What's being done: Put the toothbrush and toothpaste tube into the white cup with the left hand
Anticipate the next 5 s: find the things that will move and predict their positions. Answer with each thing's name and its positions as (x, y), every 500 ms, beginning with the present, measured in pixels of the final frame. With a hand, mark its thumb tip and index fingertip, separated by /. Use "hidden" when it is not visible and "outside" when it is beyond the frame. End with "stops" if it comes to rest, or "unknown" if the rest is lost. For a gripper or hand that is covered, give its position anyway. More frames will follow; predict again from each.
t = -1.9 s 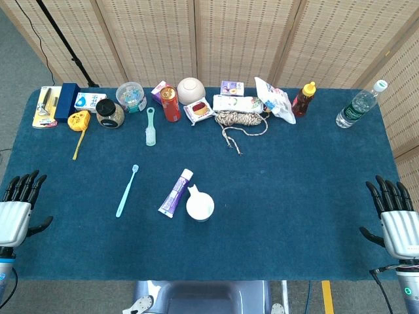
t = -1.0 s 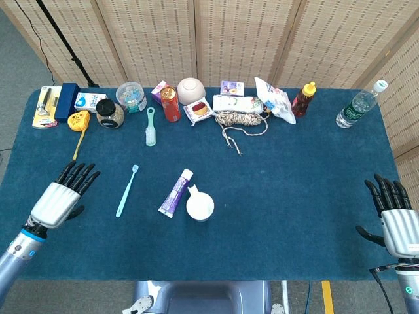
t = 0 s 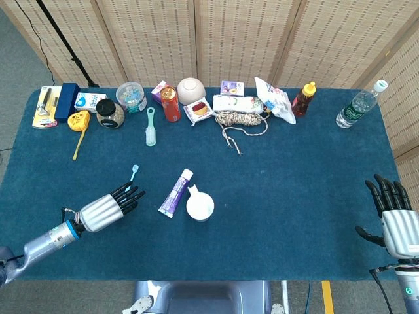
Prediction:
light blue toothbrush: (127, 191) (127, 191) (128, 190) (137, 187) (143, 186) (145, 186) (145, 186) (145, 186) (145, 186) stops
left robot hand: (126, 211)/(137, 204) (130, 209)/(144, 201) (135, 208)/(152, 199) (143, 203)/(162, 192) (149, 200)/(167, 186) (143, 195)/(158, 183) (141, 192)/(153, 183) (144, 192)/(154, 184) (145, 192)/(153, 186) stops
right robot hand: (356, 227)/(365, 181) (357, 227)/(367, 181) (357, 227)/(368, 181) (356, 227)/(366, 181) (355, 228)/(365, 182) (352, 230)/(360, 183) stops

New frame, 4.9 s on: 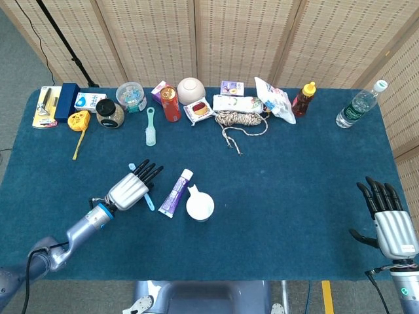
light blue toothbrush: (142, 187) (141, 181) (144, 177) (158, 184) (178, 203) (193, 205) (200, 210) (204, 213) stops
left robot hand: (145, 192)/(151, 186) (142, 187)/(148, 179) (144, 183)/(150, 175) (155, 191)/(161, 183) (170, 216)/(179, 202) (188, 215)/(196, 204) (192, 210)/(201, 185) (182, 201)/(194, 168) (157, 188)/(172, 157) (157, 182)/(178, 161) (173, 185)/(190, 168)

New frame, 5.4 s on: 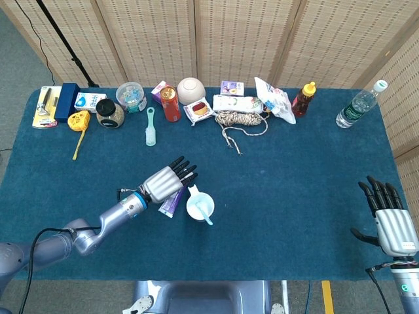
purple toothpaste tube: (176, 194) (174, 194) (173, 194) (172, 194) (172, 194) (167, 193) (157, 186) (156, 179) (172, 180) (194, 187) (201, 195)
left robot hand: (181, 190)/(197, 175) (168, 188)/(184, 175) (159, 185)/(174, 171) (163, 188)/(180, 173) (170, 194)/(185, 184) (164, 193)/(175, 186) (150, 187)/(159, 177) (145, 178)/(153, 167) (162, 181)/(171, 174) (188, 193)/(200, 190) (195, 198)/(208, 198)
right robot hand: (351, 229)/(359, 183) (350, 230)/(357, 183) (349, 231)/(356, 184) (349, 231)/(355, 184) (350, 231)/(356, 184) (349, 231)/(356, 184) (347, 232)/(352, 185) (345, 233)/(351, 186) (346, 233)/(352, 186) stops

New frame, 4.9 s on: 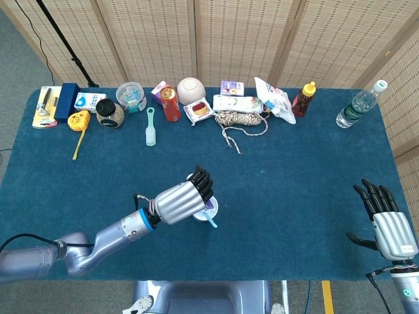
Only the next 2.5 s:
left robot hand: (196, 198)/(208, 198) (194, 198)/(209, 199) (192, 200)/(209, 200) (189, 199)/(213, 188) (158, 196)/(177, 166) (115, 196)/(124, 153)

